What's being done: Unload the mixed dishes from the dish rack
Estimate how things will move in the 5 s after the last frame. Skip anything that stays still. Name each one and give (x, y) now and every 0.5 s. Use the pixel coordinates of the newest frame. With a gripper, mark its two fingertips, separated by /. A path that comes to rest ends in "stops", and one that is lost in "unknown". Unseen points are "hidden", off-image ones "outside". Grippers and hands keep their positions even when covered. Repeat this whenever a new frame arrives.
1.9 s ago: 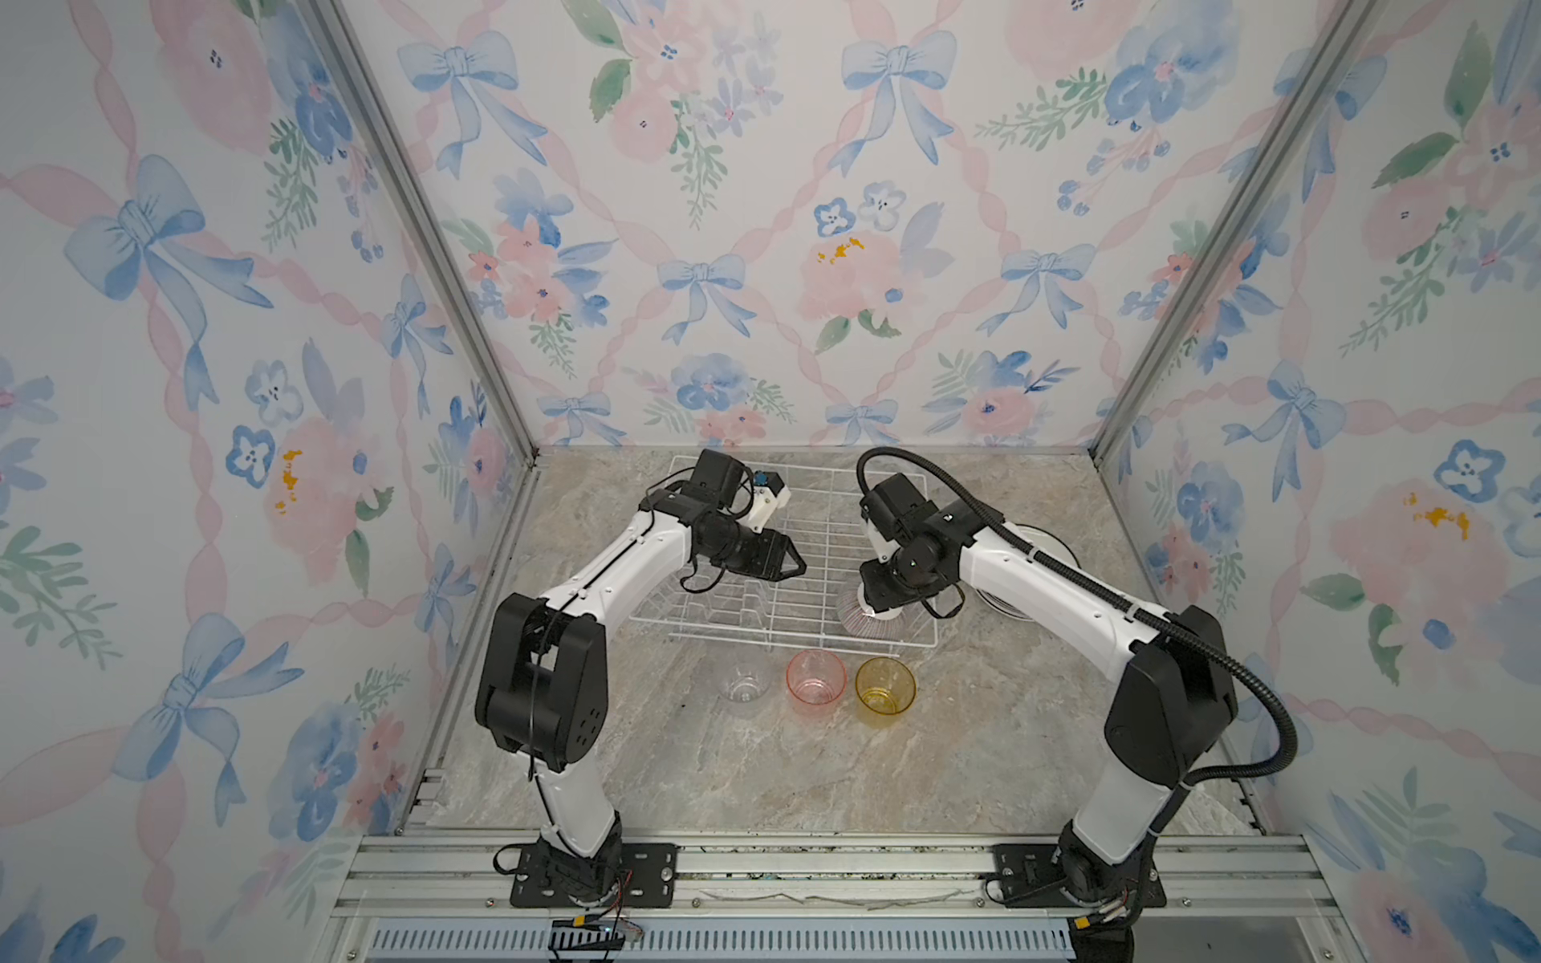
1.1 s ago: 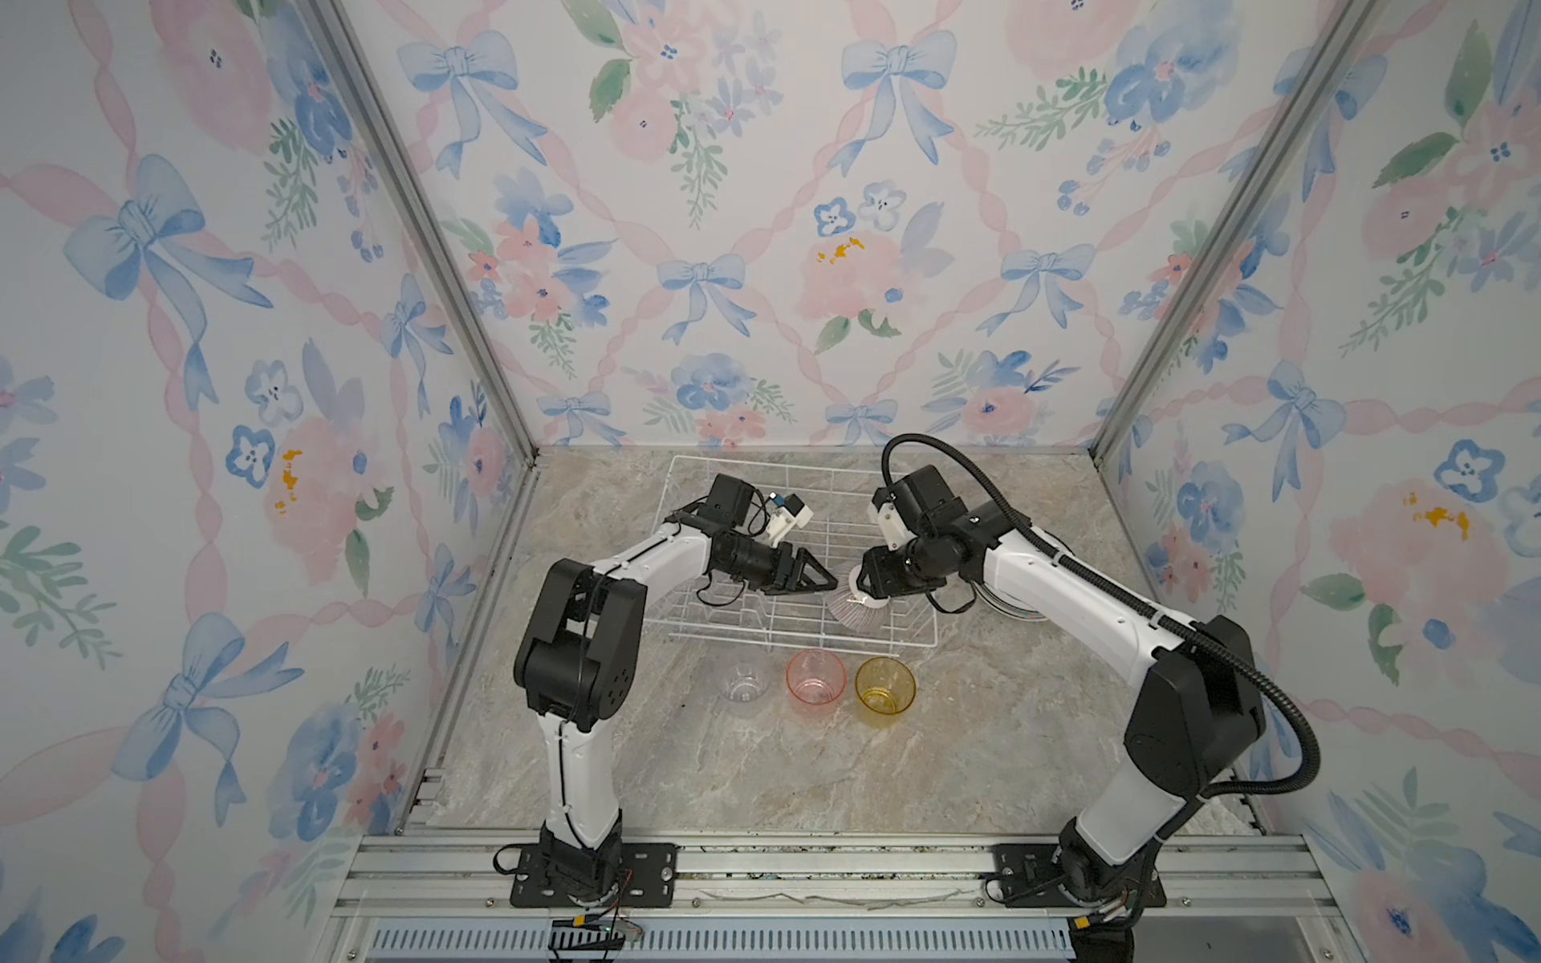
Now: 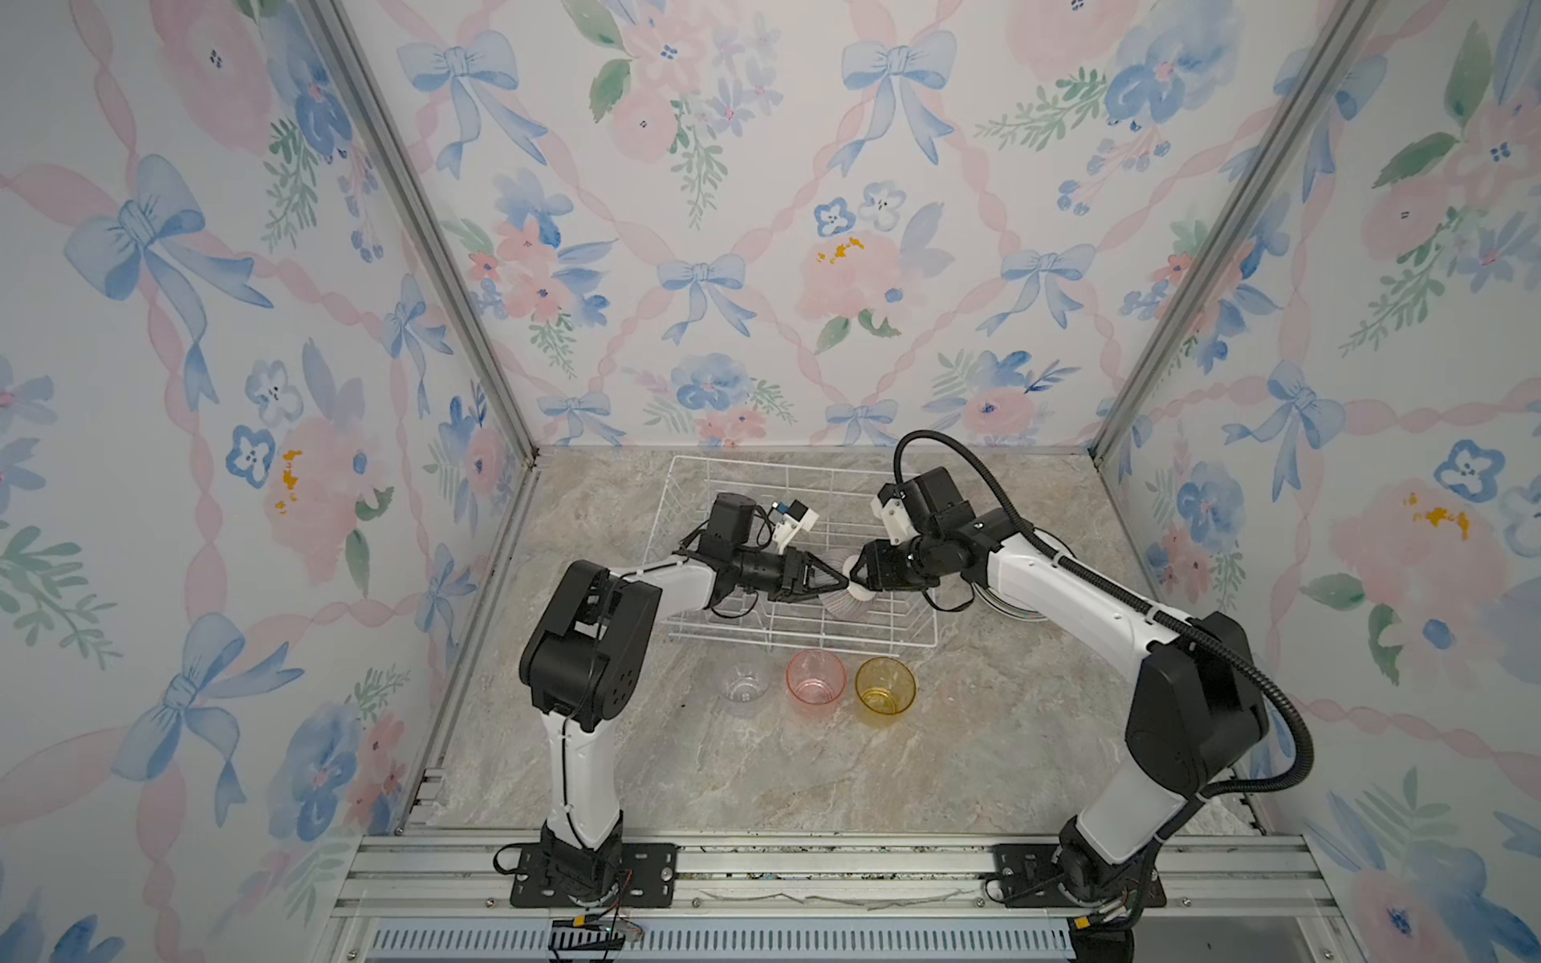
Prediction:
purple glass bowl: (855, 595) (860, 587) (860, 585) (867, 575) (866, 562) (864, 555) (864, 554) (866, 558) (869, 564) stops
robot's left gripper: (840, 591)/(846, 586) (848, 590)/(851, 588) (849, 587)/(852, 585) (848, 555)/(854, 555) (812, 549)/(822, 551) (789, 548)/(800, 550) (782, 547)/(792, 549) (765, 549)/(775, 551) stops
robot's right gripper: (853, 575)/(878, 575) (854, 578)/(862, 578) (854, 579)/(862, 579) (868, 566)/(888, 567) (873, 565)/(906, 569) (867, 574)/(902, 580) (861, 564)/(900, 577) (869, 575)/(904, 587) (885, 584)/(902, 589) (890, 587)/(898, 589) (883, 573)/(889, 574)

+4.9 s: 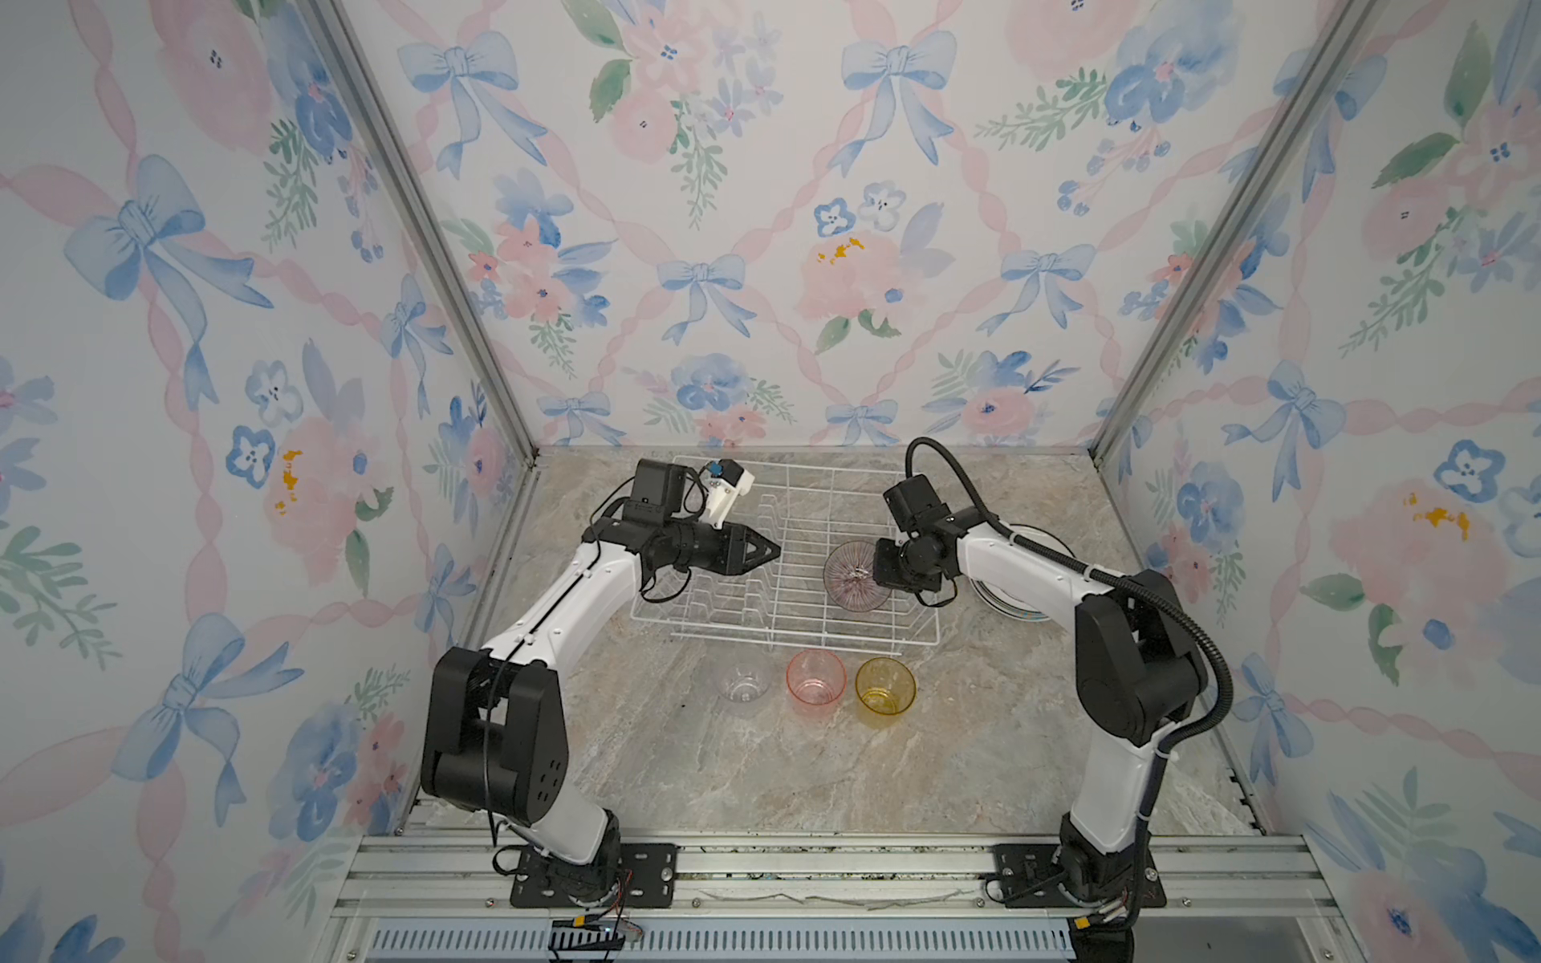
purple glass bowl: (857, 575) (879, 545) (901, 514) (990, 618) (996, 699) (969, 695) stops
robot's left gripper: (766, 550)/(776, 552) (766, 551)/(776, 553) (758, 546)/(769, 548) (710, 515)/(723, 515) (617, 527)/(632, 523) (612, 561)/(625, 556) (646, 578)/(658, 574) (657, 580)/(669, 577) (626, 562)/(648, 555) (594, 554)/(649, 548) (601, 602)/(655, 599)
robot's right gripper: (882, 576)/(892, 578) (880, 569)/(883, 570) (912, 523)/(915, 523) (1037, 610)/(1041, 611) (1034, 726)/(1038, 727) (999, 700)/(1002, 701) (991, 702)/(994, 703) (980, 696)/(1017, 706) (1034, 623)/(1080, 637) (1084, 575)/(1159, 600) (1079, 569)/(1153, 596)

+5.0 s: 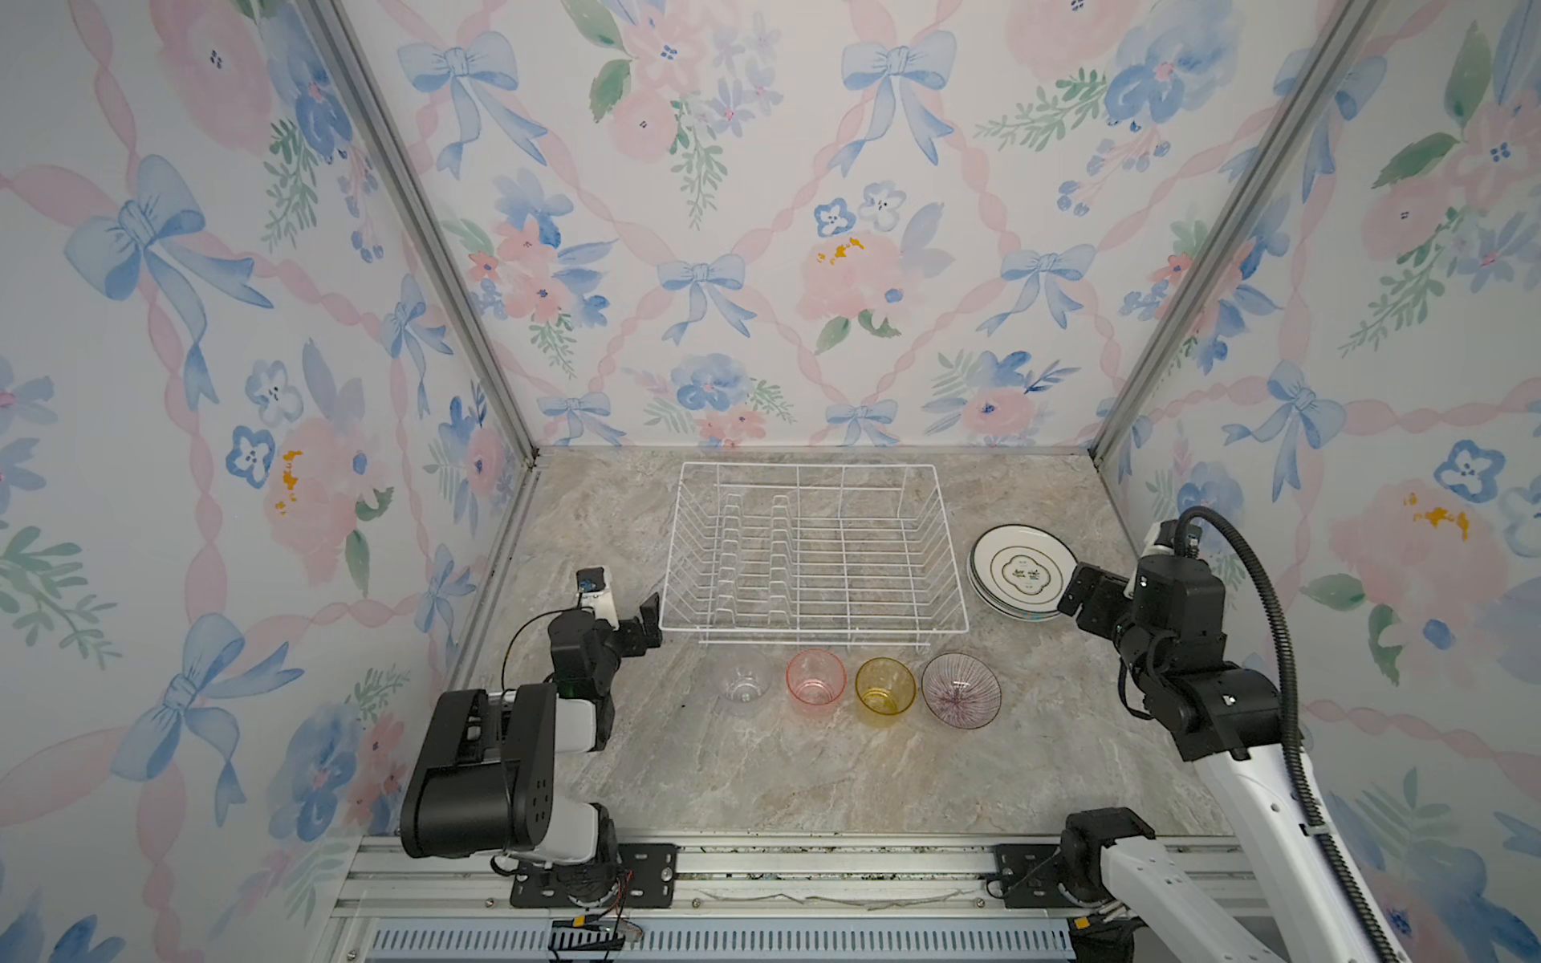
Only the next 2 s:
robot's right gripper: (1079, 569)/(1153, 596) (1054, 596)/(1123, 617) (1027, 597)/(1090, 611) (1008, 569)/(1067, 578) (1001, 572)/(1059, 579)

